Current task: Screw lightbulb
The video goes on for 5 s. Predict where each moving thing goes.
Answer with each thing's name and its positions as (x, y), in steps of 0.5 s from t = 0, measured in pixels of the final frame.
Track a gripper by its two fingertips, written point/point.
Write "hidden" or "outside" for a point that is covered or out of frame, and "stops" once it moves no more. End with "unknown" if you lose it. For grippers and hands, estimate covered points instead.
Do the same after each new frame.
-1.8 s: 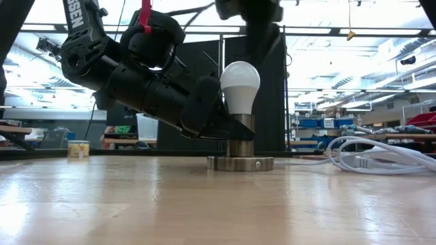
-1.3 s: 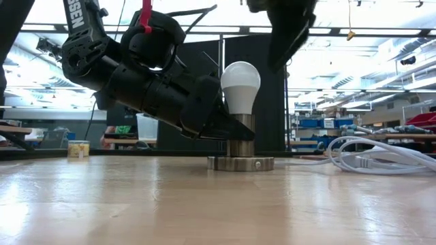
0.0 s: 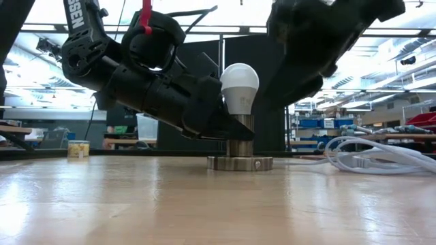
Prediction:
robot's right gripper: (264, 100)/(266, 112) (246, 88)/(249, 102) (256, 98)/(261, 106) (251, 82)/(252, 98) (257, 95)/(260, 106) (257, 86)/(253, 95) (241, 107)/(237, 110) (232, 109)/(225, 110) (235, 107)/(229, 110) (235, 106)/(237, 112) (225, 106)/(246, 112)

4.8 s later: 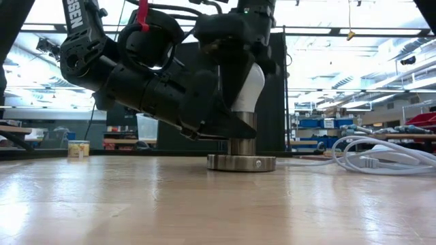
robot's right gripper: (228, 107)/(243, 112) (224, 106)/(246, 112) (236, 96)/(242, 107) (269, 87)/(263, 99) (288, 84)/(277, 86) (319, 92)/(309, 89) (268, 102)/(270, 108) (236, 94)/(237, 101) (217, 87)/(217, 95) (218, 89)/(218, 94) (217, 92)/(221, 96)

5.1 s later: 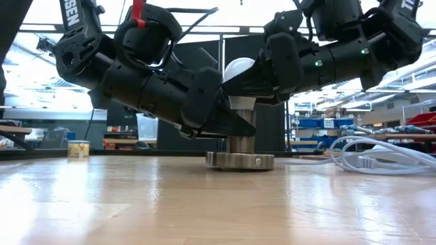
white lightbulb: (243, 83) (243, 67) (244, 70) (248, 71) (245, 76) (243, 80) stops
metal lamp socket base: (240, 142) (247, 127) (253, 132) (251, 131) (249, 137) (246, 141) stops
robot's left gripper: (245, 139)/(254, 136) (249, 126)/(258, 121) (254, 126)/(264, 122) (252, 127)/(263, 123) (250, 131)/(261, 128) (249, 136)/(259, 132) (247, 140)/(258, 135) (246, 142)/(258, 137) (248, 142)/(258, 140) (248, 143)/(258, 140) (249, 138)/(259, 138)
robot's right gripper: (218, 90)/(223, 96) (213, 69)/(224, 81) (212, 73)/(224, 87) (224, 77)/(236, 93) (225, 79)/(237, 95) (230, 90)/(241, 106) (231, 96)/(240, 109) (255, 98)/(259, 109) (275, 86)/(264, 94) (259, 87)/(242, 92) (251, 91)/(231, 98)

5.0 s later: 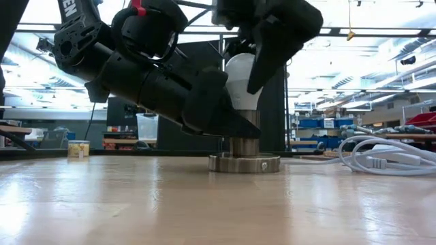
white lightbulb: (245, 81) (243, 71) (239, 61) (238, 65) (237, 69) (238, 67) (239, 67) (246, 69) (253, 70) stops
metal lamp socket base: (245, 144) (247, 135) (249, 123) (247, 126) (245, 130) (245, 129) (245, 129) (242, 130) (240, 131) stops
robot's left gripper: (249, 138)/(259, 138) (251, 133)/(260, 133) (251, 118)/(260, 115) (249, 122)/(259, 118) (247, 129)/(256, 126) (249, 125)/(258, 121) (248, 126)/(258, 121) (247, 129)/(257, 125) (248, 125)/(257, 121) stops
robot's right gripper: (251, 91)/(231, 98) (240, 86)/(225, 94) (246, 93)/(234, 97) (243, 79)/(230, 83) (243, 80)/(230, 86) (238, 76)/(225, 83) (222, 67)/(212, 76) (238, 77)/(228, 84) (263, 87)/(237, 89) (261, 90)/(231, 87) (251, 89)/(233, 90)

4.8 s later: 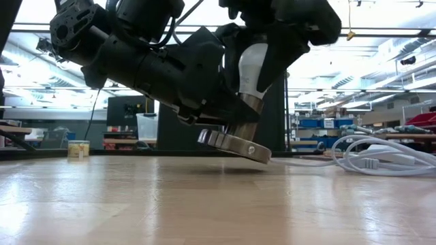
white lightbulb: (257, 69) (255, 69) (251, 66) (251, 64) (253, 64) (254, 64) (255, 65) (256, 66) (253, 63) stops
robot's right gripper: (257, 91)/(232, 89) (240, 86)/(236, 92) (245, 87)/(225, 88) (261, 94)/(224, 84) (253, 86)/(232, 87) (232, 81)/(234, 90) (268, 92)/(230, 88) (263, 91)/(230, 83) (246, 82)/(228, 84) (243, 79)/(239, 90) (255, 83)/(224, 80)

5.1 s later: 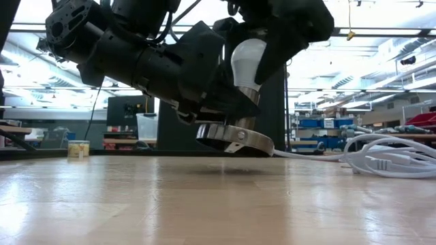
white lightbulb: (250, 63) (245, 71) (236, 75) (230, 74) (217, 73) (218, 73) (219, 73) (225, 71) (224, 71) (225, 63) (227, 58)
metal lamp socket base: (238, 125) (237, 138) (236, 145) (230, 145) (216, 144) (217, 144) (218, 144) (224, 144) (224, 142) (230, 131) (235, 125)
robot's left gripper: (249, 121)/(259, 115) (248, 127)/(257, 123) (226, 120)/(231, 114) (203, 118)/(209, 117) (206, 137)/(216, 140) (192, 143)/(196, 143) (203, 137)/(208, 136) (233, 151)/(239, 153) (235, 144)/(241, 145) (238, 130)/(247, 130) (243, 125)/(252, 123)
robot's right gripper: (257, 83)/(225, 81) (291, 90)/(269, 93) (303, 92)/(276, 98) (269, 144)/(257, 138) (251, 132)/(243, 128) (280, 117)/(264, 118) (247, 94)/(247, 107) (242, 112)/(245, 116) (242, 98)/(245, 107) (222, 78)/(236, 89) (201, 62)/(217, 73)

